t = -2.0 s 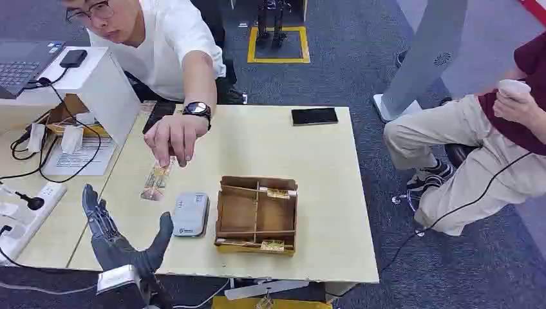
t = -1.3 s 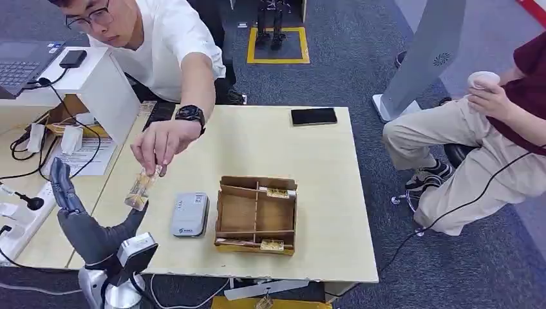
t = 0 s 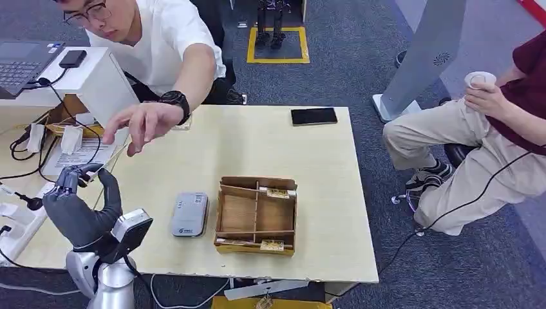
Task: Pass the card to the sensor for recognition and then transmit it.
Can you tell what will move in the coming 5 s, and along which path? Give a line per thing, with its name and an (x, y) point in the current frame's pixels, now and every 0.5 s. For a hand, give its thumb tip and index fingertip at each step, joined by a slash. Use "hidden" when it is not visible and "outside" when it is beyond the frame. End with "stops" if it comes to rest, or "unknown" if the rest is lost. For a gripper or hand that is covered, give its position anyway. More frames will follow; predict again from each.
pale printed card: (107, 163) (107, 163) (108, 163) (116, 174) (125, 184) (135, 195) (145, 206) (157, 215) (167, 220) (174, 226) (175, 227)
white cup: (480, 86) (480, 96) (485, 107) (477, 118) (470, 127) (465, 132) (460, 138) (454, 143) (449, 149) (447, 153) (446, 154)
left robot hand: (102, 171)/(97, 166) (102, 170)/(97, 165) (102, 172)/(98, 166) (114, 178)/(110, 173) (126, 186)/(122, 182) (137, 197)/(134, 191) (149, 208)/(147, 201) (161, 217)/(159, 210) (166, 223)/(164, 216) (173, 229)/(171, 223) (177, 231)/(175, 224)
human hand with wristwatch: (126, 135)/(106, 142) (217, 143)/(214, 152) (218, 148)/(217, 156) (218, 149)/(217, 157) (213, 152)/(213, 162) (202, 160)/(203, 173) (190, 167)/(193, 185) stops
human hand on the right: (473, 81)/(465, 90) (474, 92)/(467, 99) (478, 105)/(472, 112) (470, 117)/(465, 123) (464, 126)/(459, 131) (459, 130)/(454, 136) (455, 135)/(449, 140) (450, 139)/(444, 146) (446, 146)/(442, 152) (446, 150)/(442, 156) (444, 153)/(441, 160)

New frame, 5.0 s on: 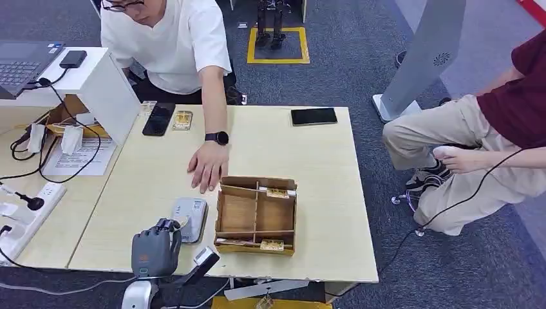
pale printed card: (175, 227) (176, 229) (178, 228) (180, 227) (178, 223) (166, 205) (163, 180) (171, 155) (179, 131) (183, 119) (183, 119)
white cup: (446, 154) (445, 153) (445, 151) (449, 140) (453, 120) (451, 102) (452, 90) (457, 80) (462, 70) (513, 63) (545, 73)
left robot hand: (177, 231)/(175, 224) (179, 234)/(177, 227) (182, 234)/(180, 227) (183, 234)/(181, 227) (181, 226)/(179, 220) (166, 207)/(163, 202) (155, 186)/(141, 176) (151, 168)/(121, 150) (147, 151)/(101, 123) (157, 138)/(91, 114) (146, 160)/(68, 127)
human hand with wristwatch: (189, 171)/(193, 187) (189, 172)/(193, 187) (189, 172)/(194, 187) (190, 168)/(196, 184) (190, 157)/(193, 169) (176, 143)/(180, 155) (170, 132)/(176, 144) (175, 124)/(181, 134) (181, 117)/(187, 124) (185, 112)/(191, 115) (175, 113)/(172, 127)
human hand on the right: (444, 153)/(441, 160) (443, 150)/(438, 156) (443, 149)/(438, 154) (445, 137)/(442, 144) (446, 117)/(444, 125) (443, 100)/(440, 107) (447, 87)/(439, 94) (459, 73)/(444, 82) (471, 59)/(448, 70) (530, 54)/(498, 58) (544, 63)/(533, 73)

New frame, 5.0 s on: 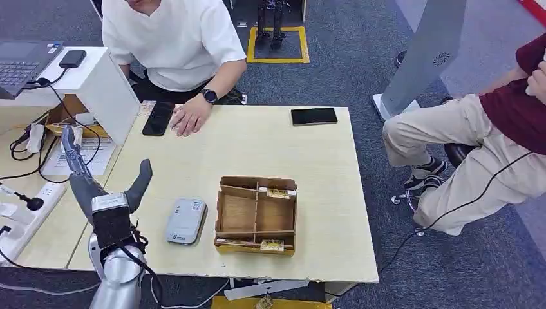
white cup: (545, 73) (545, 75) (539, 78) (532, 82) (519, 88) (510, 92) (502, 96) (497, 101) (490, 106) (484, 109) (483, 111)
left robot hand: (146, 160)/(68, 127) (168, 194)/(90, 143) (204, 228)/(150, 164) (235, 257)/(204, 183) (246, 263)/(229, 196) (254, 266)/(250, 208) (254, 261)/(256, 210) (252, 256)/(256, 208) (252, 256)/(257, 211) (250, 258)/(256, 213) (245, 256)/(250, 211)
human hand with wristwatch: (175, 113)/(172, 127) (179, 100)/(178, 118) (178, 110)/(181, 126) (177, 115)/(181, 131) (175, 106)/(176, 127) (177, 114)/(178, 129) (178, 118)/(179, 131) stops
human hand on the right: (544, 63)/(533, 73) (545, 66)/(535, 73) (541, 65)/(528, 69) (534, 66)/(519, 68) (517, 75)/(504, 77) (506, 79)/(495, 84) (497, 84)/(488, 90) (492, 89)/(483, 95) (483, 96)/(476, 100) (476, 101)/(470, 106) (476, 104)/(469, 108)

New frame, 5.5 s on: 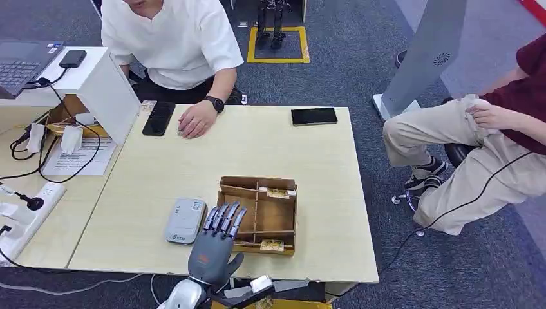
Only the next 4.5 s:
golden printed card: (235, 242) (235, 242) (235, 244) (233, 242) (228, 236) (198, 204) (175, 155) (168, 132) (176, 129) (184, 126)
white cup: (481, 113) (482, 114) (481, 114) (487, 104) (497, 87) (482, 59) (448, 53) (439, 54) (468, 54) (498, 54)
left robot hand: (241, 254)/(245, 209) (239, 248)/(242, 229) (239, 245)/(242, 237) (237, 241)/(239, 233) (234, 235)/(233, 228) (193, 203)/(193, 194) (166, 153)/(162, 145) (159, 130)/(150, 121) (163, 130)/(132, 113) (167, 129)/(113, 105)
human hand with wristwatch: (179, 119)/(179, 131) (179, 119)/(179, 131) (179, 119)/(179, 131) (179, 119)/(179, 131) (179, 119)/(179, 131) (179, 122)/(182, 135) (179, 132)/(192, 146) (180, 125)/(178, 137) (180, 121)/(180, 133) (181, 117)/(182, 128)
human hand on the right: (475, 106)/(468, 111) (476, 107)/(470, 112) (476, 108)/(470, 113) (482, 98)/(474, 102) (494, 79)/(483, 84) (495, 49)/(468, 55) (459, 43)/(434, 51) (450, 42)/(426, 51) (481, 45)/(456, 49) (511, 48)/(486, 47)

